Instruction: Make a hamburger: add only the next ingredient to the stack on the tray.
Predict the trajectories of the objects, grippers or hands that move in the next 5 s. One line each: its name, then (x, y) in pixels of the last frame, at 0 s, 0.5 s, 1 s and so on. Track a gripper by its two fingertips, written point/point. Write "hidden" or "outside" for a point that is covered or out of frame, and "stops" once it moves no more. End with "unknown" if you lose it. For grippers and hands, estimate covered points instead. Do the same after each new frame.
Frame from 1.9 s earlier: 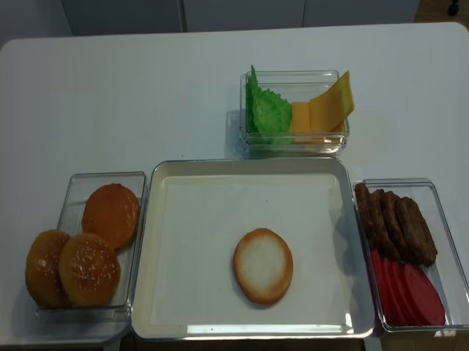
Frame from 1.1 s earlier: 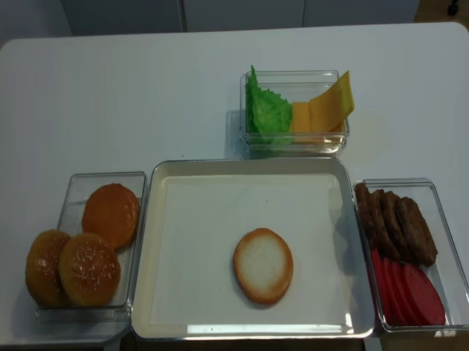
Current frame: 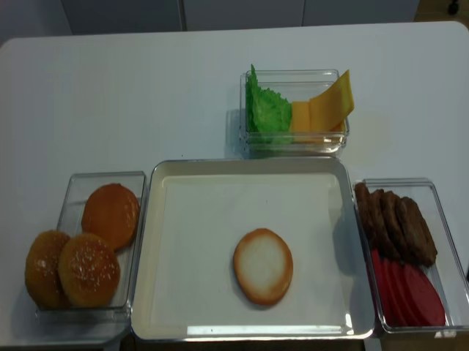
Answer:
green lettuce leaf: (255, 102) (255, 102) (255, 102) (255, 102) (255, 102) (255, 102) (256, 100) (260, 88) (269, 75) (293, 114) (297, 200)
black robot gripper: outside (394, 116)/(397, 98) (326, 84)/(326, 69) (276, 63)/(273, 50) (268, 72)/(265, 58) (260, 81)/(257, 66) (255, 84)/(252, 69) (259, 70)/(256, 58) (269, 56)/(266, 44) (294, 92)/(291, 79) (298, 181)/(295, 170)

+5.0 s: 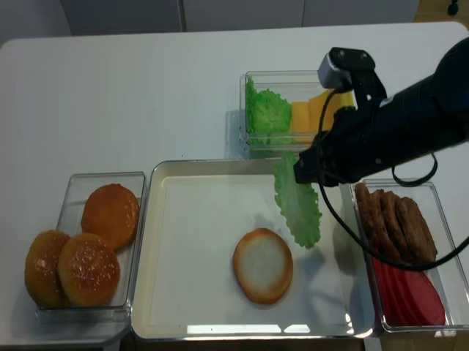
green lettuce leaf: (297, 200) (285, 207) (275, 221) (277, 236) (277, 240) (270, 254) (267, 259) stops
black robot gripper: (298, 181)/(295, 170) (290, 190)/(287, 180) (275, 213)/(271, 202) (272, 232)/(267, 222) (270, 235)/(264, 224) (267, 236)/(261, 222) (270, 237)/(264, 222) (341, 206)/(336, 185) (434, 165)/(430, 136) outside outside

